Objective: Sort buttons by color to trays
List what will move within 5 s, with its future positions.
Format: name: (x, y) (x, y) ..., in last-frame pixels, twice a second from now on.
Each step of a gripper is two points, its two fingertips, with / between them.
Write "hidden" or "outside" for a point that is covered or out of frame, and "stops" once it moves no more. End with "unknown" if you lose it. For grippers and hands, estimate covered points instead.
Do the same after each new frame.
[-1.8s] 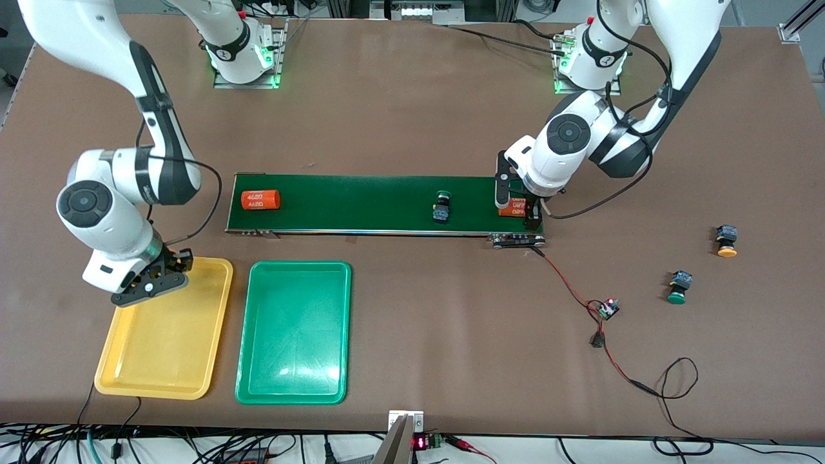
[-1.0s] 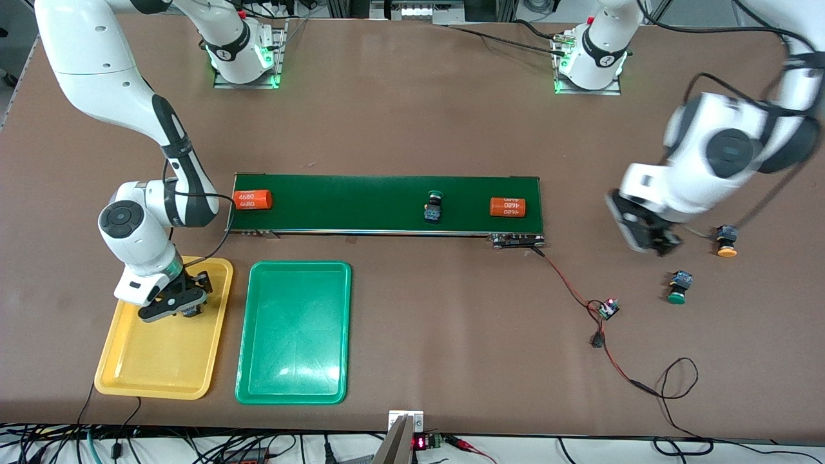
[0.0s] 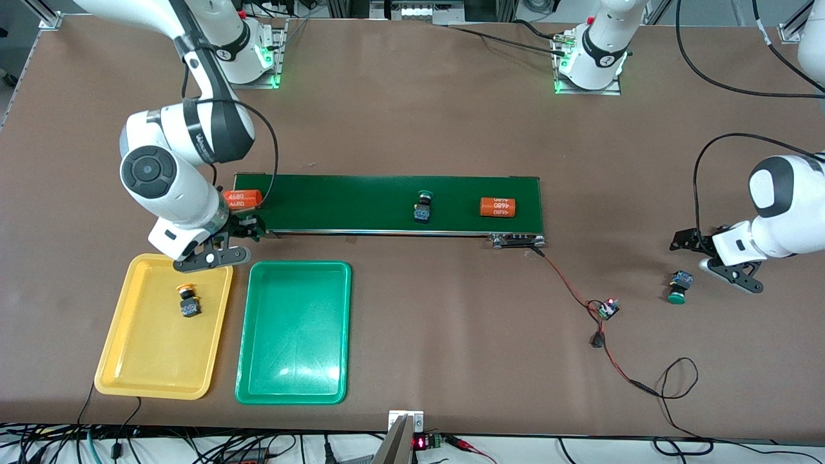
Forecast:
orange cylinder: (242, 200) hidden hidden hidden (187, 221) stops
orange cylinder: (498, 206) (492, 206) (487, 206) (482, 206) (476, 206) (471, 206) (466, 205) (462, 205) (456, 205) (451, 205) (446, 205)
green push button: (423, 208) (418, 208) (412, 208) (407, 208) (401, 207) (396, 206) (391, 206) (387, 206) (382, 206) (377, 206) (373, 206)
green push button: (679, 287) (679, 287) (679, 287) (679, 287) (680, 283) (686, 272) (656, 250) (598, 224) (568, 216) (538, 209) (531, 207)
robot's left gripper: (672, 247)/(703, 264) (682, 266)/(714, 284) (670, 268)/(700, 286) (670, 271)/(692, 284) (673, 270)/(686, 278) (686, 256)/(701, 265) (647, 235)/(663, 241) (591, 207)/(607, 210) (556, 207)/(570, 209) (528, 198)/(543, 201) (524, 195)/(538, 198)
robot's right gripper: (218, 245)/(254, 239) (235, 212)/(270, 212) (246, 196)/(280, 200) (262, 197)/(301, 201) (284, 199)/(321, 205) (295, 203)/(331, 210) (304, 204)/(341, 207) (309, 202)/(345, 205) (313, 202)/(349, 205) (322, 208)/(358, 209) (317, 206)/(353, 205)

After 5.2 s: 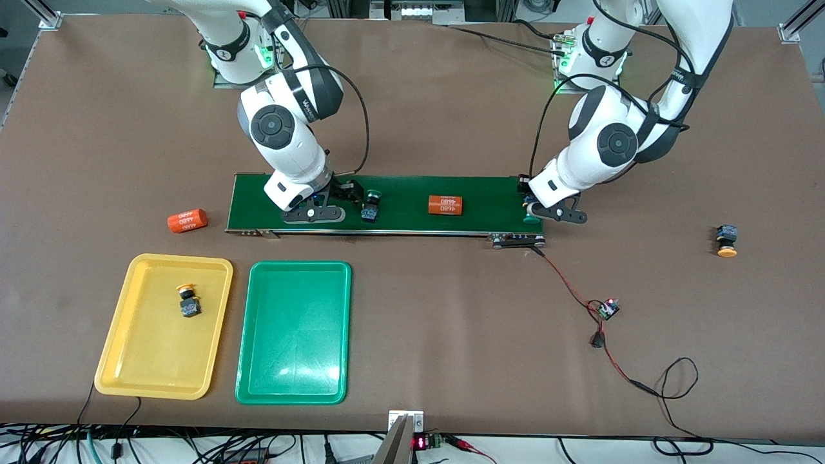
orange cylinder: (445, 205) (440, 205) (434, 205) (429, 205) (424, 205) (418, 204) (414, 204) (409, 204) (403, 204) (397, 204) (392, 204)
green push button: (371, 206) (366, 206) (359, 206) (354, 206) (349, 206) (345, 206) (339, 207) (325, 210) (298, 216) (283, 245) (273, 286)
green push button: (530, 206) (528, 206) (527, 206) (524, 206) (519, 206) (513, 206) (509, 206) (503, 206) (498, 206) (492, 206) (487, 206)
robot's left gripper: (522, 194)/(537, 197) (521, 194)/(535, 197) (520, 193)/(534, 196) (515, 194)/(541, 199) (565, 201)/(601, 203) (639, 228)/(672, 222) (693, 239)/(722, 231) (716, 231)/(747, 231) (717, 227)/(750, 231) (716, 230)/(748, 238) (717, 230)/(749, 239)
robot's right gripper: (317, 205)/(353, 204) (319, 207)/(354, 207) (320, 210)/(355, 209) (320, 209)/(355, 209) (320, 211)/(354, 211) (320, 214)/(353, 215) (325, 218)/(340, 218) (321, 217)/(336, 218) (288, 227)/(305, 225) (272, 264)/(290, 259) (265, 303)/(281, 297)

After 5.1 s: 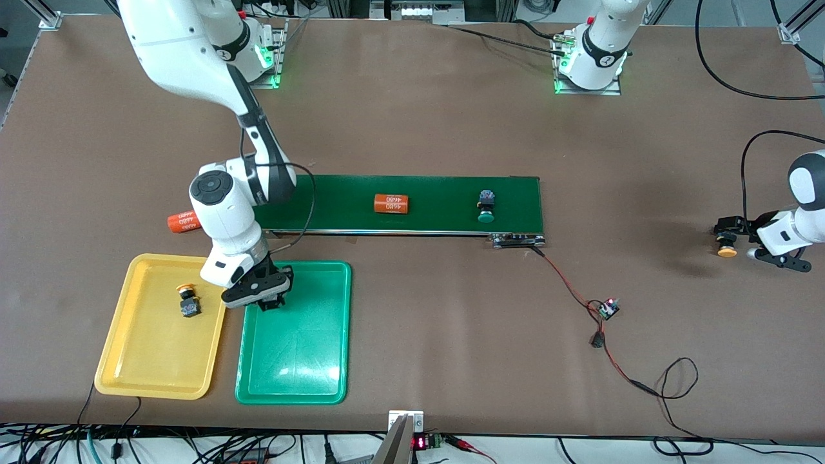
orange cylinder: (391, 204) (385, 204) (379, 204) (374, 204) (368, 204) (362, 204) (357, 204) (352, 203) (347, 202) (341, 202) (335, 202)
green push button: (272, 294) (275, 312) (277, 318) stops
green push button: (486, 206) (481, 206) (474, 206) (469, 206) (464, 206) (458, 206) (452, 206) (447, 206) (442, 206) (436, 206) (431, 206)
yellow push button: (727, 241) (727, 241) (730, 241) (727, 239) (700, 236) (675, 237) hidden hidden hidden hidden (513, 209)
robot's left gripper: (716, 230)/(749, 239) (711, 231)/(742, 240) (722, 232)/(736, 237) (721, 229)/(735, 233) (691, 224)/(707, 227) (636, 221)/(652, 225) (563, 210)/(579, 214) (525, 214)/(540, 216) (515, 207)/(530, 209) (514, 199)/(528, 201) (511, 198)/(528, 201)
robot's right gripper: (263, 310)/(280, 304) (265, 326)/(282, 320) (258, 327)/(293, 314) (258, 306)/(295, 295) (247, 262)/(287, 253) (215, 221)/(258, 214) (190, 196)/(235, 190) (184, 181)/(229, 176) (187, 178)/(232, 173) (193, 177)/(238, 171) (200, 178)/(243, 172)

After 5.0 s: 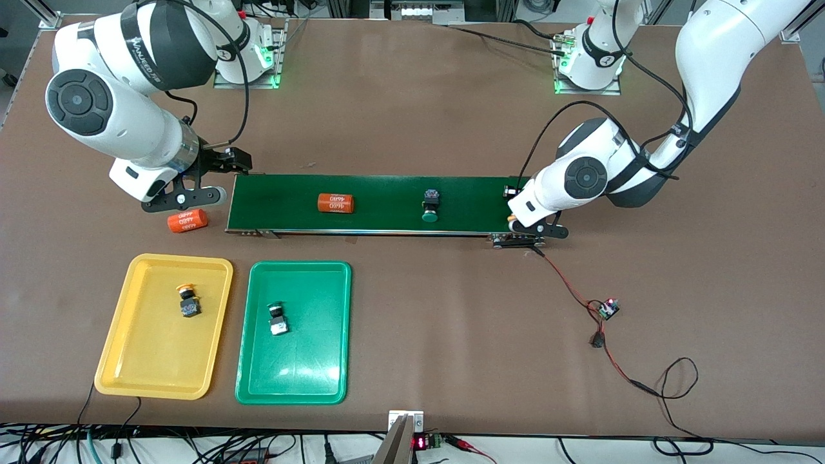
orange cylinder: (335, 202) (329, 202) (323, 202) (317, 202) (311, 202) (306, 202) (301, 202) (297, 202) (292, 203) (286, 204) (280, 203)
green push button: (431, 206) (424, 206) (418, 205) (412, 205) (407, 205) (402, 205) (397, 205) (391, 205) (386, 205) (381, 205) (375, 205)
yellow push button: (513, 209) (510, 209) (506, 209) (500, 209) (495, 209) (489, 209) (484, 209) (479, 209) (474, 209) (468, 209) (463, 209)
robot's left gripper: (511, 198)/(529, 201) (507, 198)/(541, 202) (520, 208)/(558, 209) (536, 227)/(577, 227) (556, 238)/(599, 235) (583, 237)/(629, 228) (678, 218)/(724, 213) (665, 194)/(714, 196) (684, 191)/(733, 192) (698, 175)/(748, 177) (723, 169)/(773, 167)
robot's right gripper: (200, 178)/(243, 172) (220, 188)/(261, 182) (232, 199)/(271, 193) (247, 190)/(285, 186) (255, 189)/(293, 186) (270, 186)/(307, 185) (273, 189)/(310, 189) (278, 187)/(315, 188) (284, 188)/(320, 189) (315, 189)/(349, 191) (320, 190)/(354, 192)

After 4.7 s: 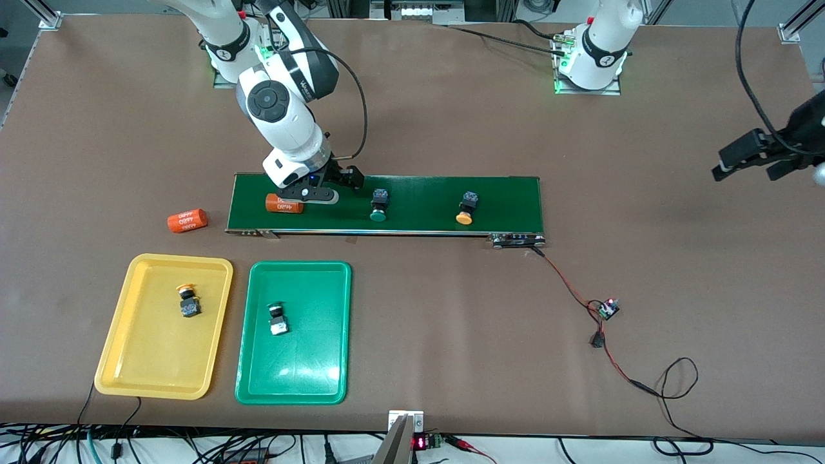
orange cylinder: (284, 204) (278, 202) (272, 202) (267, 202) (263, 202) (257, 203) (251, 204) (244, 204) (238, 206) (232, 208) hidden
green push button: (379, 205) (374, 205) (367, 205) (362, 205) (357, 205) (352, 205) (347, 204) (341, 204) (338, 204) hidden hidden
yellow push button: (467, 209) (461, 209) (456, 209) (451, 208) (445, 208) (440, 208) (434, 208) (428, 208) (421, 208) (416, 208) (409, 208)
robot's left gripper: (714, 176)/(765, 176) (718, 161)/(768, 160) (712, 178)/(765, 178) (714, 160)/(766, 159) (718, 173)/(770, 172) (714, 162)/(765, 161) (714, 160)/(766, 159) (718, 153)/(770, 152) stops
robot's right gripper: (320, 189)/(354, 191) (320, 190)/(354, 192) (324, 188)/(359, 190) (320, 189)/(354, 191) (319, 189)/(354, 192) (322, 194)/(356, 197) (323, 196)/(357, 200) (318, 202)/(351, 205) (325, 207)/(342, 208) (306, 209)/(323, 209) (267, 237)/(285, 234)

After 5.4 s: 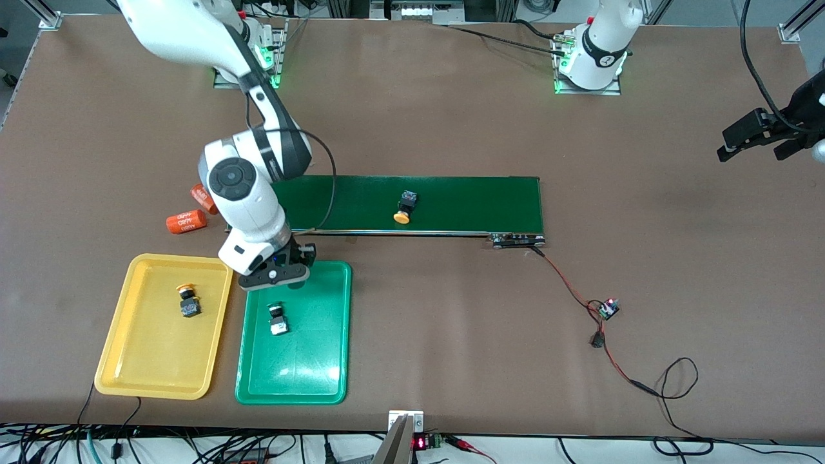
orange cylinder: (206, 200) (213, 192) (220, 184) hidden hidden hidden hidden hidden hidden hidden (222, 183)
green push button: (297, 272) (300, 284) (303, 296) stops
yellow push button: (405, 208) (400, 208) (394, 208) (389, 208) (382, 208) (376, 208) (371, 207) (365, 206) (360, 206) (354, 206) (351, 206)
robot's right gripper: (283, 275)/(300, 272) (289, 296)/(305, 292) (282, 298)/(314, 291) (284, 292)/(320, 285) (267, 259)/(306, 256) (266, 235)/(305, 243) (273, 220)/(311, 232) (267, 206)/(304, 219) (268, 206)/(306, 213) (289, 211)/(326, 216) (304, 217)/(339, 222)

